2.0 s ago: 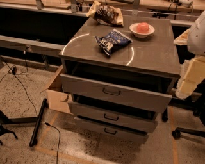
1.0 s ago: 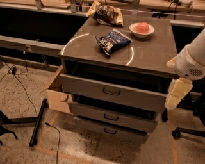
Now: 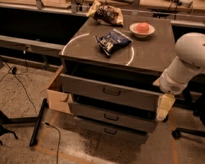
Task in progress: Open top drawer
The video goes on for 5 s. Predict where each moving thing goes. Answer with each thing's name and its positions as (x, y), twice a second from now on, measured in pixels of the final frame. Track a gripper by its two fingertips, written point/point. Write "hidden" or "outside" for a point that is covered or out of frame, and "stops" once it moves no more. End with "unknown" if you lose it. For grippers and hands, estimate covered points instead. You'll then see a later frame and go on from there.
grey top drawer: (116, 85) (116, 85) (116, 85) (116, 85) (116, 86) (114, 92) (113, 94) stops
robot gripper with yellow fingers: (154, 84)/(160, 119) (148, 85)/(156, 118) (145, 85)/(153, 118) (145, 87)/(152, 117) (145, 90)/(149, 115) (147, 102)/(150, 113) (148, 106)/(151, 114) (150, 104)/(153, 109) (150, 105)/(152, 110) (152, 96)/(153, 98) (152, 90)/(153, 93)

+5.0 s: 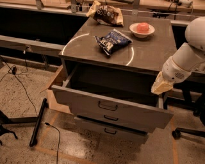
grey top drawer: (113, 94) (113, 94) (113, 94) (113, 94) (113, 94) (113, 95) (112, 97) (111, 101) (110, 106) (108, 110) (108, 111)
robot gripper with yellow fingers: (152, 90)/(153, 93) (147, 94)/(149, 96) (141, 94)/(143, 97) (138, 95)/(140, 97) (137, 98)/(138, 101) (139, 103)/(140, 106) (140, 109)/(142, 112) (145, 118)/(147, 121) (146, 127)/(148, 130) (149, 134)/(151, 137) (161, 129)/(164, 132)

